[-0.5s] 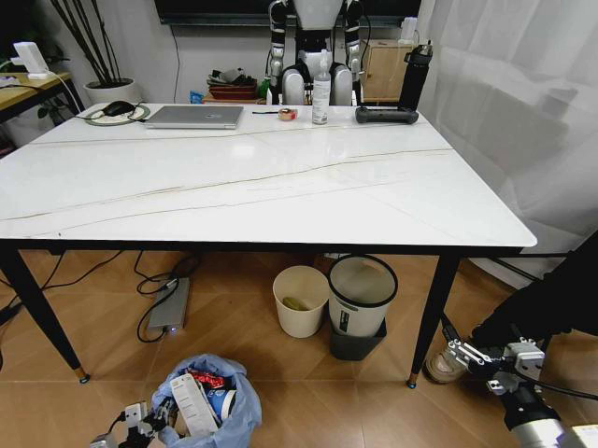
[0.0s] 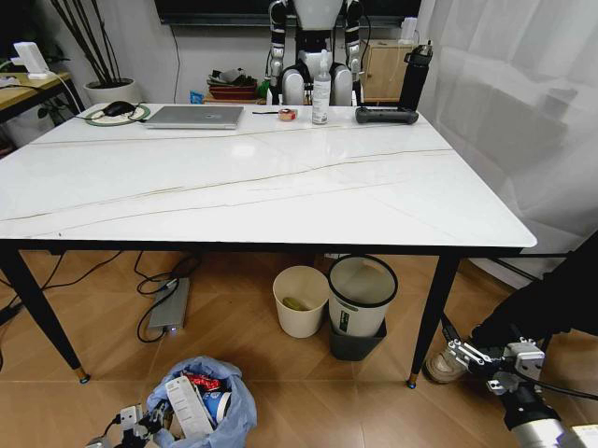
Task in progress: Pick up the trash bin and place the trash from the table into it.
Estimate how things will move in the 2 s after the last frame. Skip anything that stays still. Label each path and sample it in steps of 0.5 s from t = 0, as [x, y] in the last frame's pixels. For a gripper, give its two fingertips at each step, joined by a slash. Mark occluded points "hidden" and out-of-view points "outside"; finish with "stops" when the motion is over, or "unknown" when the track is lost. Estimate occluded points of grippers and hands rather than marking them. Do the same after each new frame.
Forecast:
robot's left gripper: [163, 399]/[163, 399] [161, 400]/[163, 400] [156, 402]/[166, 399] [126, 419]/[155, 412] [148, 329]/[188, 344]

